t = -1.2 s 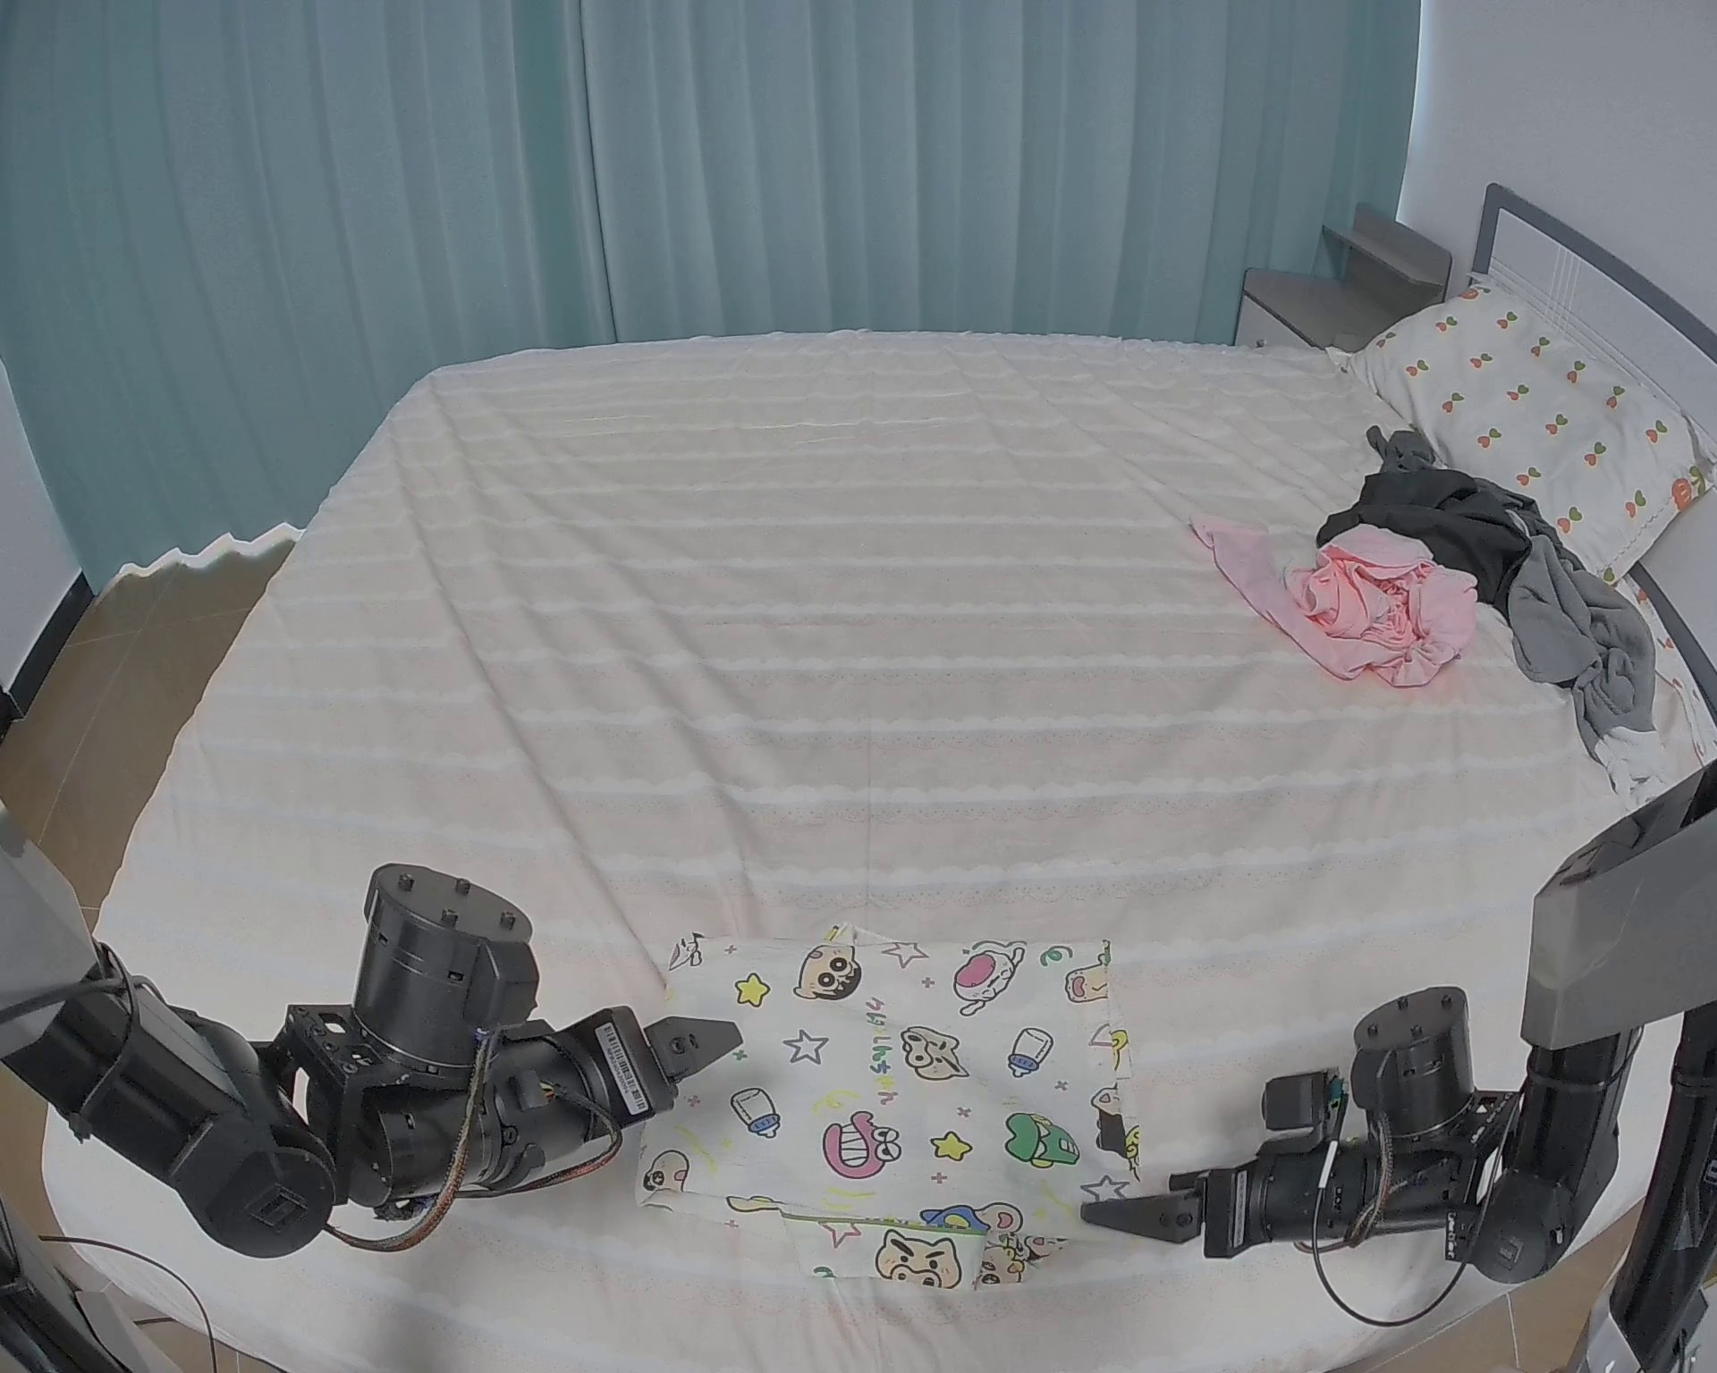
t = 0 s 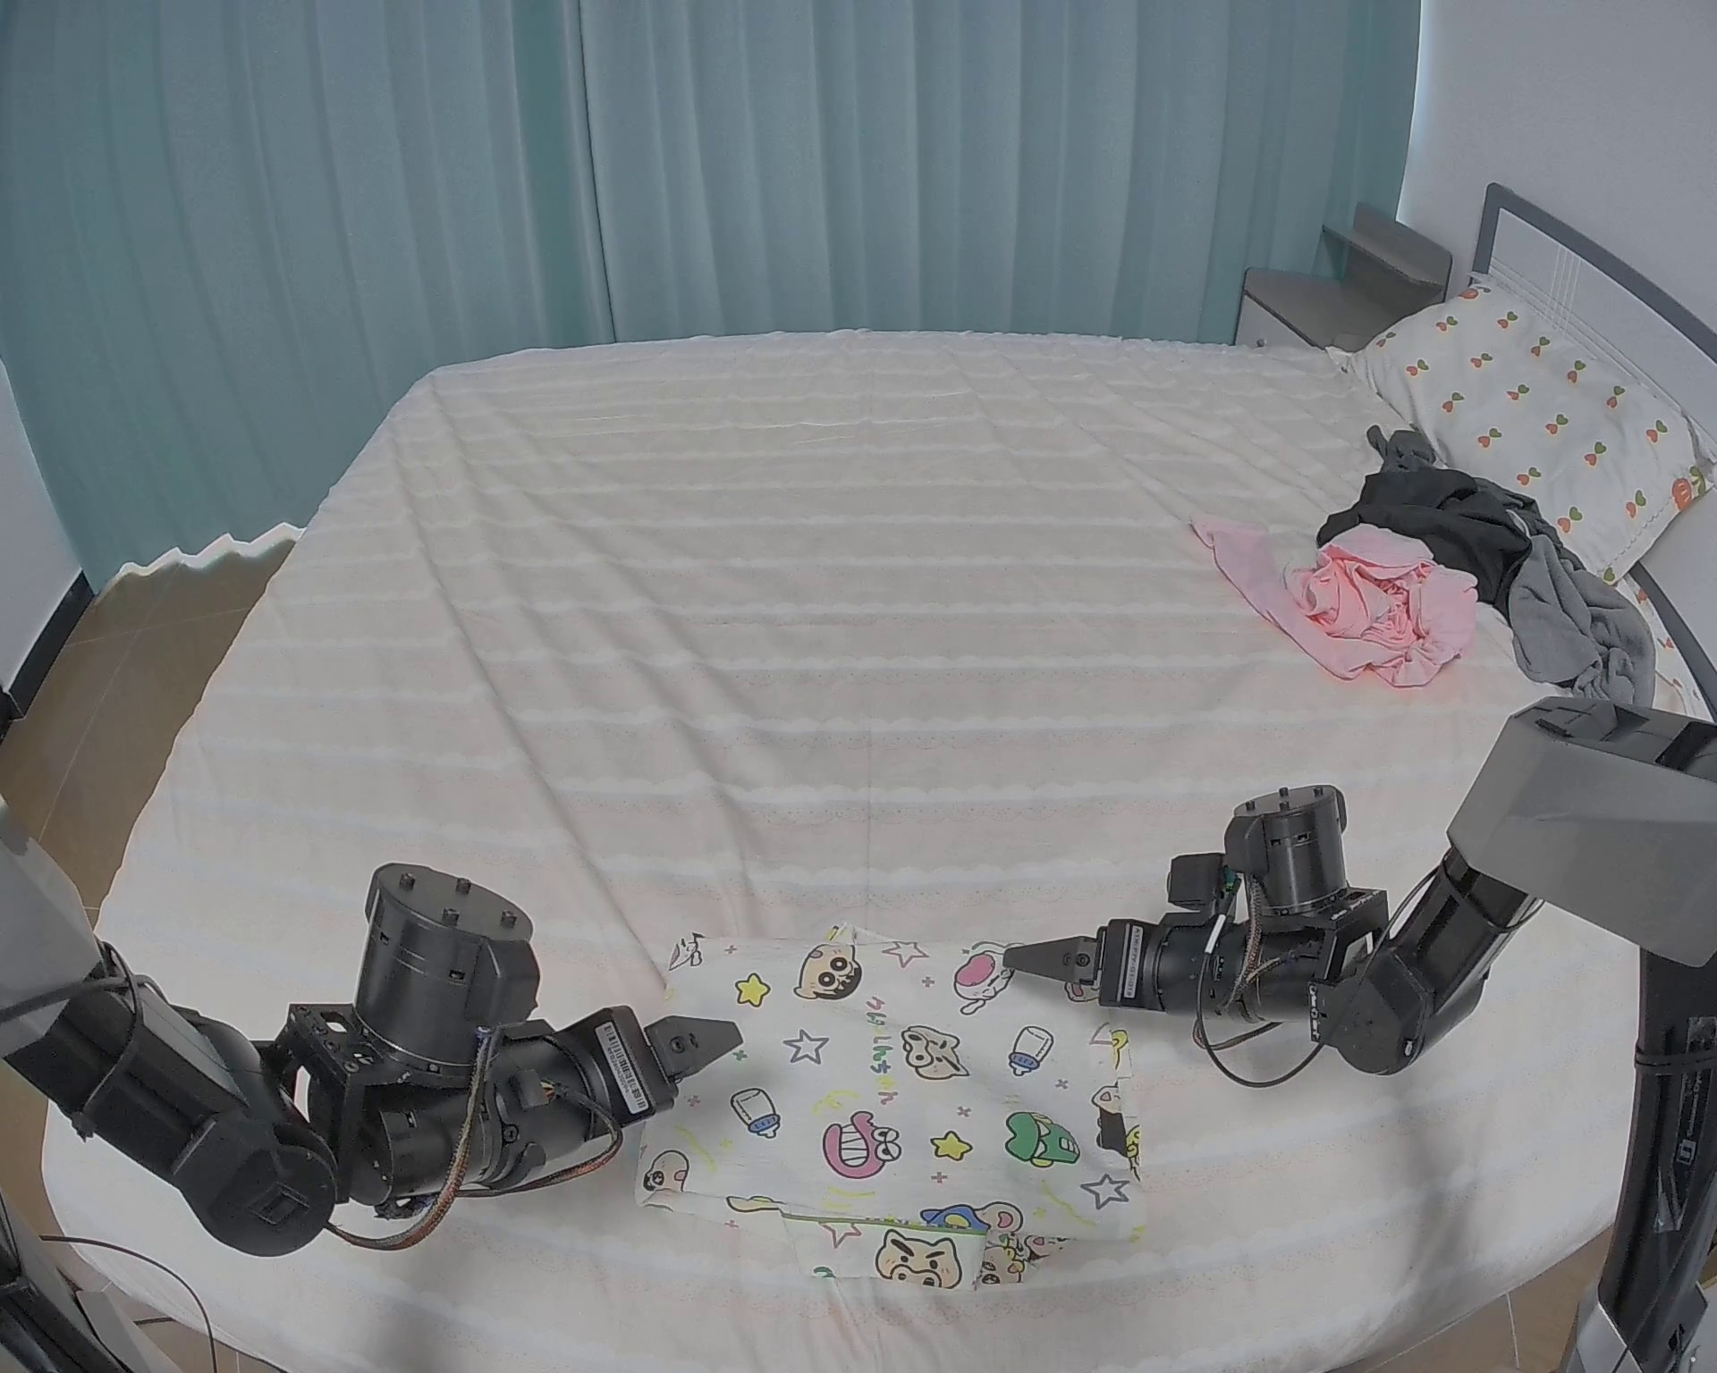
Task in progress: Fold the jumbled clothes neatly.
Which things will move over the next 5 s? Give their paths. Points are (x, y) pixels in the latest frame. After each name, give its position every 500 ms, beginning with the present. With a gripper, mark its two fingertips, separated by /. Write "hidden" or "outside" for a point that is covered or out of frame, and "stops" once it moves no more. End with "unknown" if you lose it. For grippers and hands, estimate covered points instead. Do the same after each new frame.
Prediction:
white cartoon-print garment: (896, 1099) (896, 1099) (899, 1094) (899, 1094) (899, 1094) (899, 1094) (899, 1096) (898, 1095) (901, 1088) (932, 1078) (985, 1055)
robot's left gripper: (603, 1094)/(730, 1038) (602, 1086)/(728, 1029) (601, 1085)/(727, 1028) (599, 1085)/(723, 1027) (577, 1040)/(685, 1007) (625, 1052)/(721, 1045) (692, 1070)/(789, 1055) (761, 1067)/(770, 1065) (766, 1045)/(776, 1042) (808, 1037)/(820, 1034) (876, 1009)/(888, 1006)
robot's right gripper: (1009, 957)/(1096, 971) (1047, 964)/(1051, 964) (1087, 940)/(1090, 941) (1075, 932)/(1121, 944) (1086, 986)/(1173, 1006) (1046, 1068)/(1137, 1080) (1011, 1075)/(1105, 1084) (1033, 1085)/(1037, 1085) (1021, 1054)/(1026, 1055) (1049, 1022)/(1054, 1023) (1100, 989)/(1104, 990)

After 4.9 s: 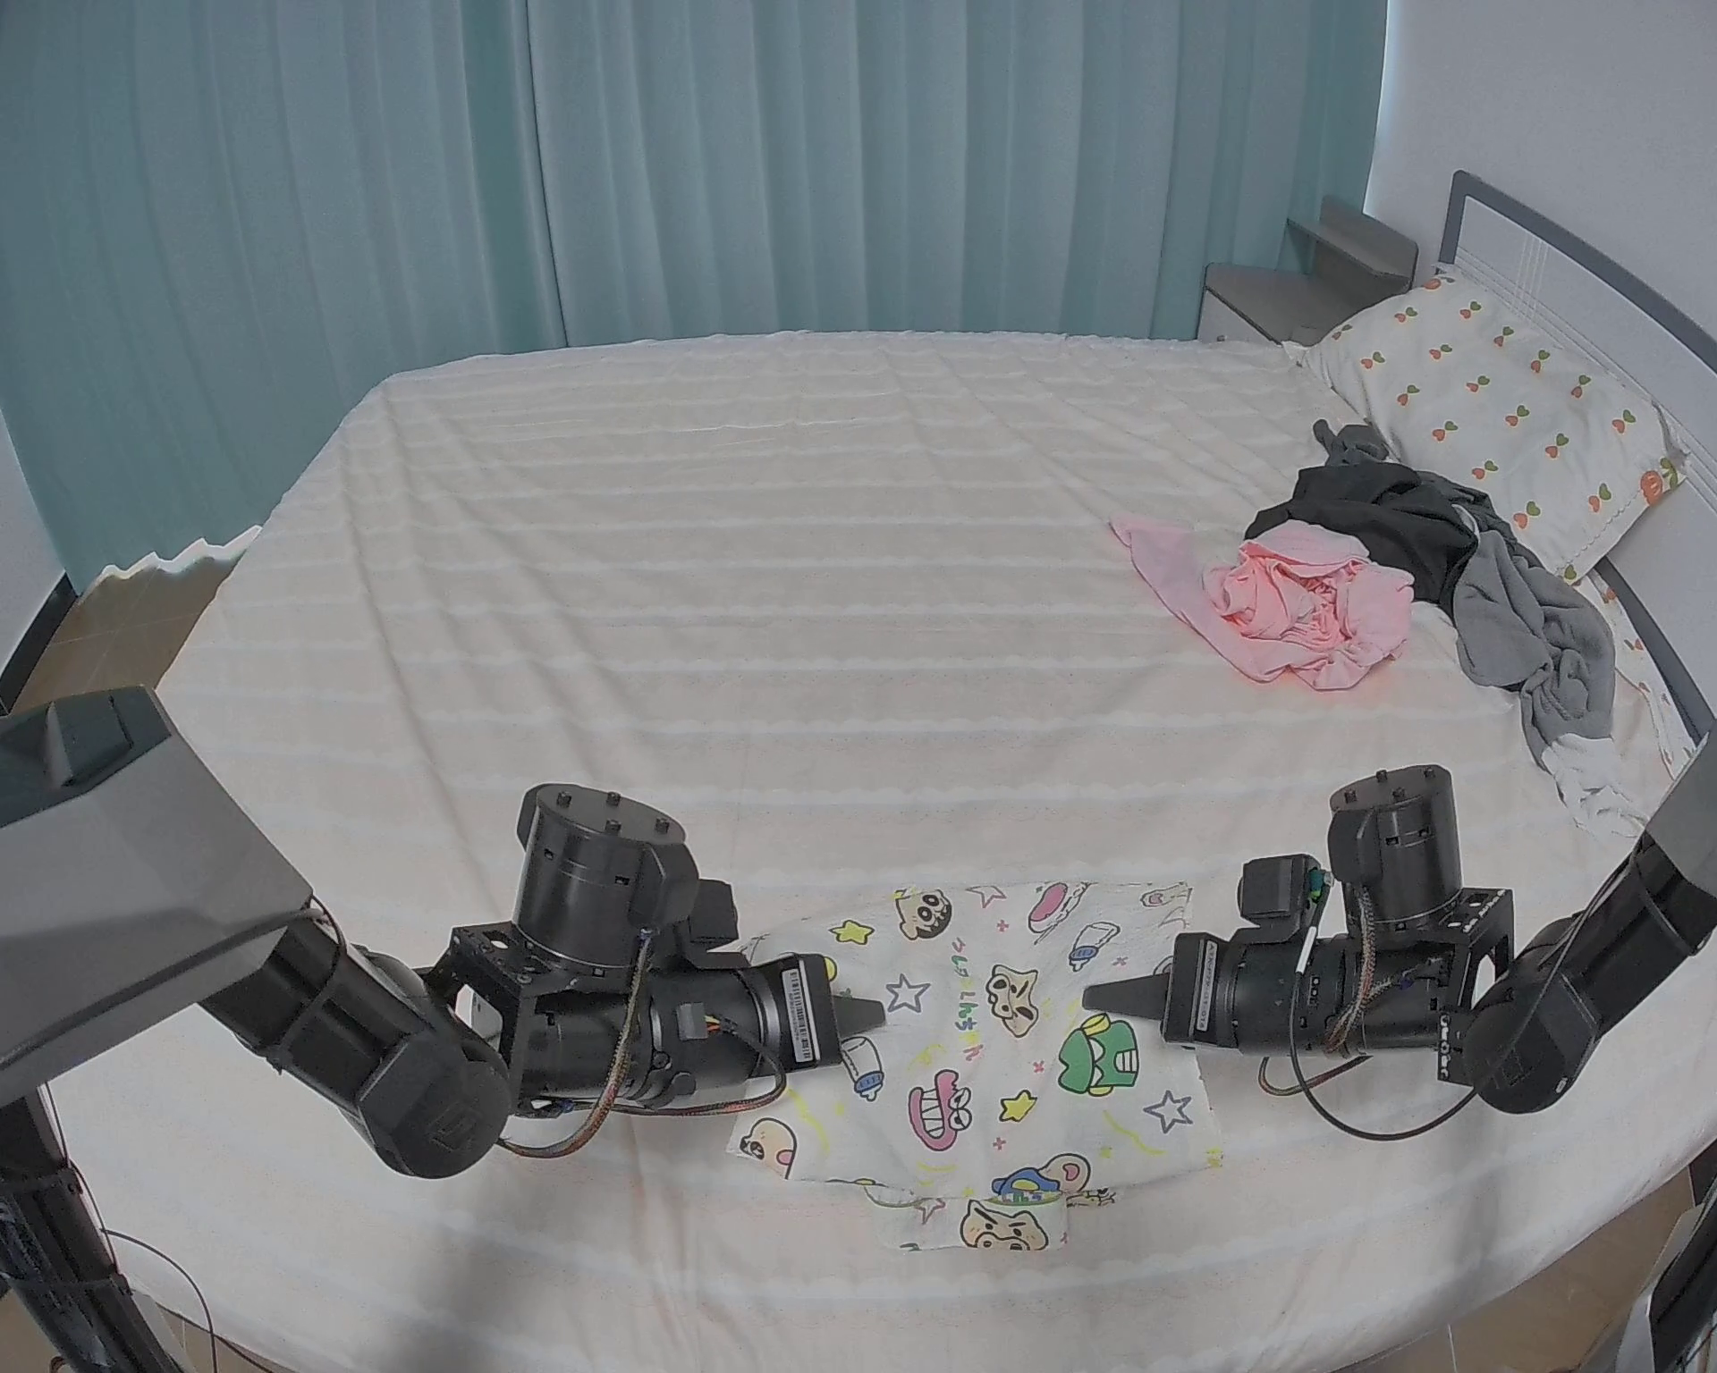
white cartoon-print garment: (979, 1057) (1009, 1049) (1001, 1062) (979, 1081) (958, 1099) (952, 1102) stops
robot's left gripper: (863, 1015)/(875, 1012) (893, 1016)/(905, 1014) (882, 1027)/(894, 1024) (828, 1047)/(840, 1045) (806, 1085)/(818, 1082) (797, 1100)/(809, 1098) (707, 1104)/(828, 1080) (641, 1166)/(766, 1156) (567, 1047)/(689, 1015) (327, 985)/(438, 946) (49, 999)/(126, 967)
robot's right gripper: (1088, 996)/(1092, 997) (1118, 978)/(1122, 979) (1111, 993)/(1115, 994) (1088, 1044)/(1092, 1044) (1083, 1077)/(1088, 1078) (1080, 1088)/(1085, 1089) (1039, 1096)/(1135, 1107) (1096, 1158)/(1203, 1148) (1197, 1029)/(1298, 1026) (1403, 1019)/(1491, 1009) (1573, 1068)/(1651, 1025)

